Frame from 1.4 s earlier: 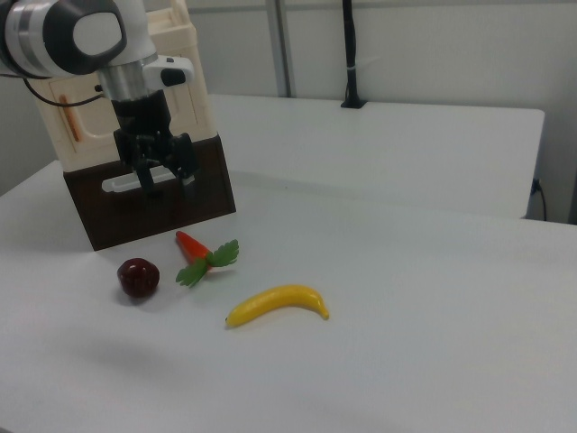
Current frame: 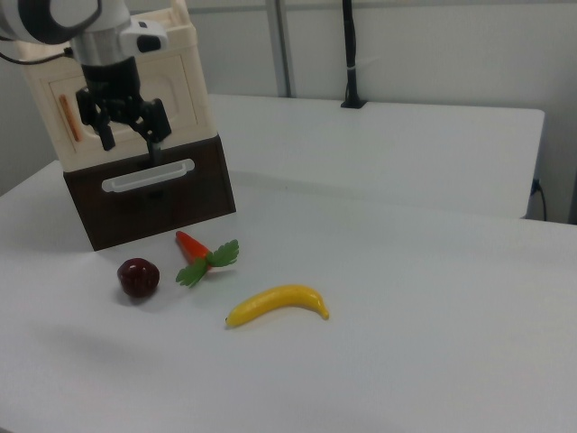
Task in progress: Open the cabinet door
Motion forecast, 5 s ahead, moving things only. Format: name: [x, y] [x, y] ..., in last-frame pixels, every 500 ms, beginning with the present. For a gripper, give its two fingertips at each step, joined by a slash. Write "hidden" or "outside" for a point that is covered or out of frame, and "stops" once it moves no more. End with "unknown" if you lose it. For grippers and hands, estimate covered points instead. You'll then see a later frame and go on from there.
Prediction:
gripper: [156, 160]/[114, 150] [124, 120]/[78, 118] [108, 114]/[64, 118] [91, 113]/[51, 120] [83, 119]/[63, 123] [77, 120]/[68, 122] [75, 121]/[68, 122] [75, 124]/[68, 125] [76, 136]/[64, 137] [92, 118]/[54, 122] [76, 79]/[29, 83]

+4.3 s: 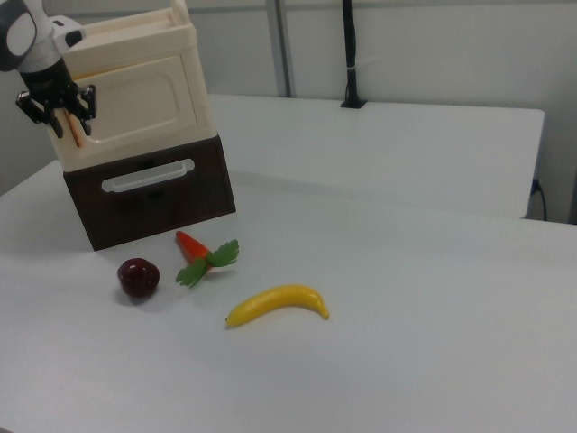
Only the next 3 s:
cream cabinet door with orange handle: [127, 106] [127, 107] [127, 107] [130, 109] [132, 112] [148, 114] [177, 116]
gripper: [89, 133]/[63, 135] [84, 94]/[37, 98] [59, 66]/[12, 69] [62, 74]/[17, 77] [69, 95]/[25, 97] [97, 110]/[54, 110] [143, 114]/[103, 111]

